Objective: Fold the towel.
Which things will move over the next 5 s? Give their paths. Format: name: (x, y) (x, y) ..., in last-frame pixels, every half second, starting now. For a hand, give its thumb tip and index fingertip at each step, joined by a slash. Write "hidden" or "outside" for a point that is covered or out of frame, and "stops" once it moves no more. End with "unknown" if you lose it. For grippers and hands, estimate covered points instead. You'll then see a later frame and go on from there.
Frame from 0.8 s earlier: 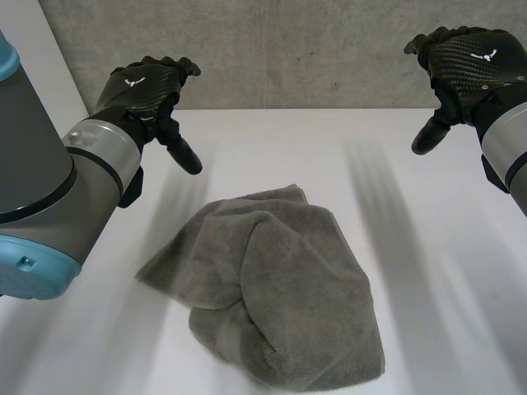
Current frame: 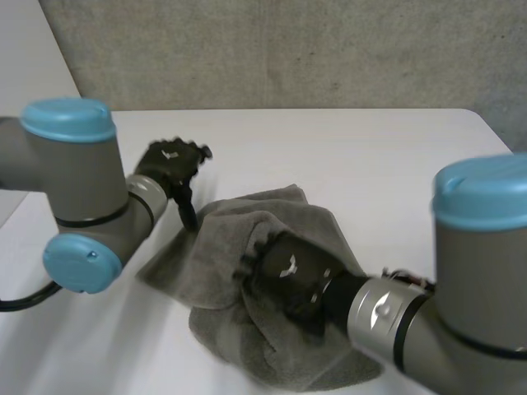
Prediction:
grey towel: (273, 285) (295, 242) (295, 230) (290, 234) (290, 233) (292, 231) (303, 228) (310, 222) (311, 214) (302, 213) (278, 224)
left robot hand: (192, 228)/(209, 156) (202, 226)/(213, 183) (197, 228)/(210, 172) (183, 272)/(203, 193) (173, 295)/(198, 218) (167, 283)/(195, 217) (177, 258)/(197, 214) (173, 225)/(187, 194) (149, 177)/(159, 148) (135, 176)/(145, 147) (138, 247)/(150, 214)
right robot hand: (317, 336)/(237, 277) (363, 239)/(329, 200) (400, 204)/(378, 146) (356, 239)/(316, 174) (336, 243)/(301, 189) (367, 219)/(351, 175) (400, 226)/(389, 185) (423, 207)/(414, 171) (430, 151)/(420, 121) (432, 144)/(418, 118) (425, 211)/(405, 185)

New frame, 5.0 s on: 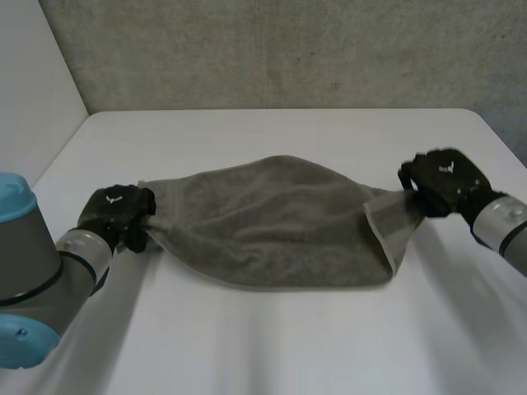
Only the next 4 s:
grey towel: (278, 224) (278, 224) (277, 225) (277, 225) (286, 223) (293, 221) (296, 223) (296, 224) (305, 192)
left robot hand: (138, 247)/(150, 214) (138, 247)/(150, 215) (138, 248)/(150, 216) (138, 250)/(152, 215) (150, 259)/(175, 208) (162, 269)/(194, 214) (176, 269)/(206, 218) (183, 272)/(210, 228) (126, 202)/(147, 165)
right robot hand: (425, 211)/(405, 185) (417, 227)/(394, 200) (410, 242)/(383, 215) (414, 249)/(388, 216) (451, 227)/(437, 195) (488, 209)/(482, 183) (501, 206)/(495, 182) (500, 207)/(494, 183) outside

